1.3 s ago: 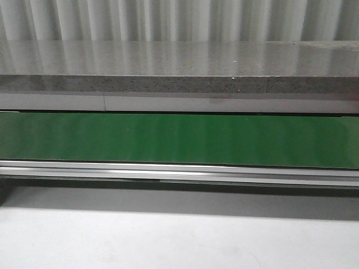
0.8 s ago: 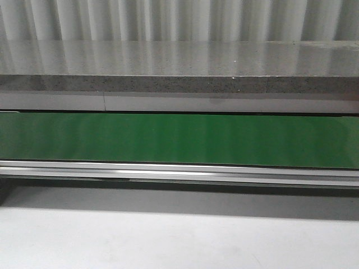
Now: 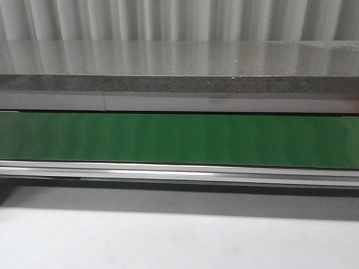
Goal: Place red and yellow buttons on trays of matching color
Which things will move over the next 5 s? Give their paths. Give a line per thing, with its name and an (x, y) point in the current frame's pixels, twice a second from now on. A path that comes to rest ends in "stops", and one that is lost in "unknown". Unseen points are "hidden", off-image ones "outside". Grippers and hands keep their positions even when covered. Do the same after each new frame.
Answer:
yellow push button: hidden hidden hidden hidden hidden hidden hidden (2, 126) (17, 123) (45, 123) (75, 123)

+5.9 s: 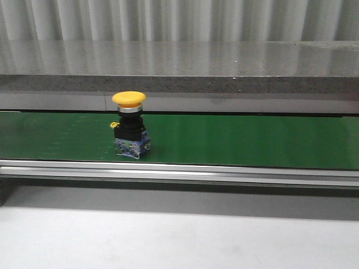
yellow push button: (131, 124) (162, 125) (192, 126) (224, 127) (256, 127) (288, 128) (318, 129) (349, 130) hidden hidden hidden
red push button: hidden hidden hidden hidden (11, 116) (34, 115) (61, 115) (88, 115) (116, 116) (144, 116) (172, 117)

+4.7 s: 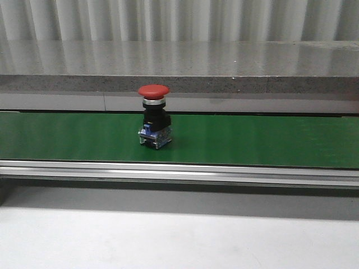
red push button: (155, 117) (184, 117) (212, 118) (243, 118) (274, 119) (306, 119) (324, 119) hidden hidden hidden hidden

